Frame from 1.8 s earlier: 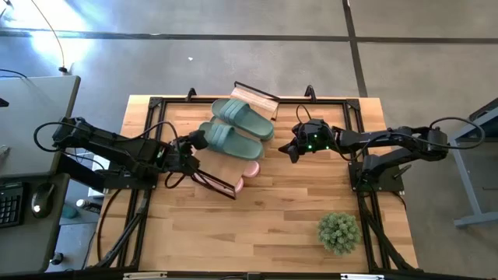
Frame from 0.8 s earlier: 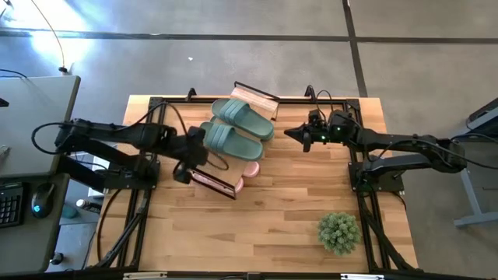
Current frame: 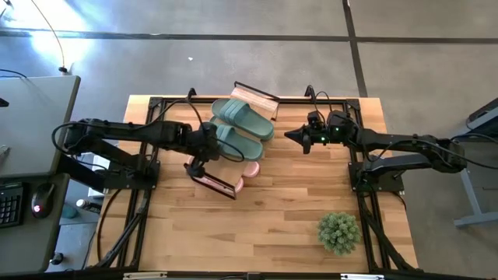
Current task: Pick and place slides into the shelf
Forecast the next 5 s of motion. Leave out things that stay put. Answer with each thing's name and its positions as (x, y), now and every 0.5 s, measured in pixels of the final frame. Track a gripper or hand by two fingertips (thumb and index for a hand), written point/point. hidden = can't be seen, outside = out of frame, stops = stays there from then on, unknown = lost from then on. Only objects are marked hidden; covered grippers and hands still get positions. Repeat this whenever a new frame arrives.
robot's left gripper: (214, 154)/(214, 155) (220, 149)/(220, 149) (219, 148)/(219, 148) (217, 143)/(217, 144) (205, 140)/(205, 140) (204, 137)/(204, 138) stops
robot's right gripper: (284, 134)/(284, 134) (284, 135)/(284, 135) (284, 132)/(284, 132) (270, 111)/(270, 110) (251, 112)/(251, 104) (247, 110)/(246, 102) (245, 110)/(245, 102) (243, 108)/(243, 105) (243, 106)/(243, 106) (246, 108)/(246, 108) (246, 109)/(246, 107)

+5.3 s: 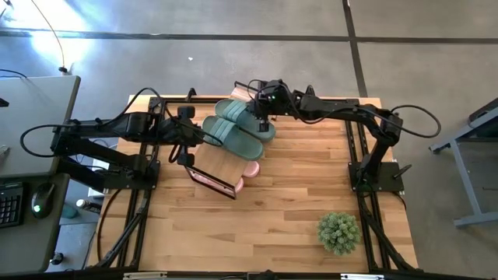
robot's left gripper: (204, 136)/(204, 136) (212, 133)/(212, 133) (216, 88)/(216, 88) (206, 94)/(206, 94) (192, 99)/(192, 99) (191, 111)/(191, 111) (191, 112)/(191, 112) (188, 112)/(188, 112) (163, 131)/(163, 131) (174, 154)/(174, 154) (179, 159)/(179, 159)
robot's right gripper: (246, 110)/(247, 105) (249, 110)/(249, 103) (269, 99)/(271, 92) (284, 134)/(284, 134) (275, 168)/(275, 168) (257, 175)/(257, 175) (255, 173)/(255, 173) (256, 177)/(256, 177) (256, 187)/(256, 187) stops

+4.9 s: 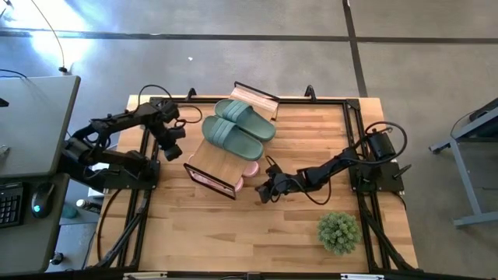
robot's left gripper: (178, 158)/(178, 158) (186, 157)/(186, 157) (189, 160)/(189, 160) (192, 160)/(192, 160) (189, 158)/(189, 158) (183, 165)/(183, 165) (192, 169)/(192, 170) (191, 168)/(191, 168) (185, 155)/(185, 155) (193, 133)/(193, 133) (202, 126)/(202, 126)
robot's right gripper: (255, 189)/(255, 189) (257, 176)/(257, 176) (257, 172)/(257, 172) (257, 171)/(257, 171) (257, 172)/(257, 172) (258, 174)/(258, 174) (257, 174)/(257, 174) (258, 174)/(258, 174) (259, 175)/(259, 175) (258, 179)/(258, 179) (259, 181)/(259, 181)

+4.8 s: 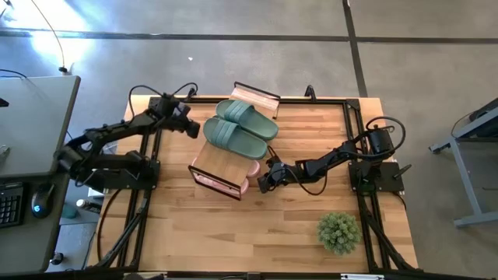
robot's left gripper: (200, 127)/(200, 127) (202, 124)/(202, 124) (204, 118)/(204, 118) (210, 111)/(210, 111) (211, 105)/(211, 105) (210, 116)/(210, 116) (211, 120)/(211, 120) (212, 121)/(212, 121) (214, 123)/(214, 123) stops
robot's right gripper: (258, 181)/(258, 181) (267, 172)/(267, 172) (270, 158)/(270, 158) (278, 162)/(278, 162) (278, 165)/(278, 165) (279, 169)/(279, 169) (280, 164)/(280, 164) (284, 148)/(284, 148) (282, 136)/(282, 136) (284, 133)/(284, 133) (279, 132)/(279, 132)

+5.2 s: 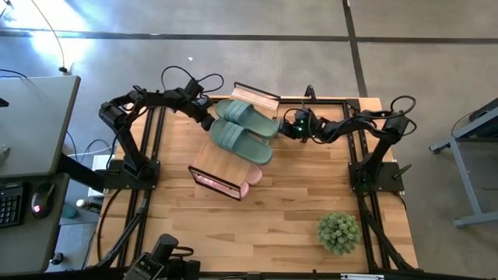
robot's left gripper: (216, 125)/(216, 125) (216, 125)/(216, 125) (215, 126)/(215, 126) (215, 126)/(215, 126) (215, 126)/(215, 126) (215, 126)/(215, 126) (215, 126)/(215, 126) (215, 126)/(215, 126) (214, 126)/(214, 126) (200, 113)/(200, 113) (186, 140)/(186, 140)
robot's right gripper: (279, 132)/(279, 132) (277, 133)/(277, 133) (286, 137)/(286, 137) (286, 156)/(286, 156) (265, 182)/(265, 182) (254, 188)/(254, 188) (258, 180)/(258, 180) (261, 174)/(261, 174) (261, 174)/(261, 174) (261, 175)/(261, 175) (261, 178)/(261, 178)

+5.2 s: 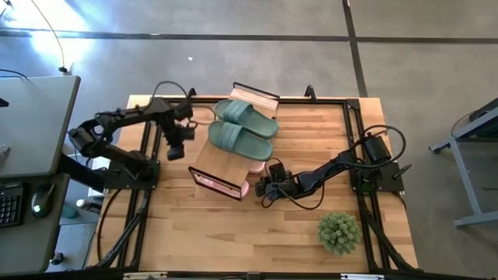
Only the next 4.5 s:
human hand: outside outside outside outside outside outside outside outside (416, 144)/(411, 151) (388, 23)/(382, 29)
robot's left gripper: (182, 154)/(182, 154) (188, 159)/(188, 159) (192, 164)/(192, 164) (193, 169)/(193, 169) stops
robot's right gripper: (261, 178)/(261, 178) (261, 179)/(261, 179) (260, 178)/(260, 178) (260, 178)/(260, 178) (260, 178)/(260, 178) (271, 174)/(271, 174) (268, 169)/(268, 169) (263, 170)/(263, 170) (263, 171)/(263, 171) (266, 173)/(266, 173)

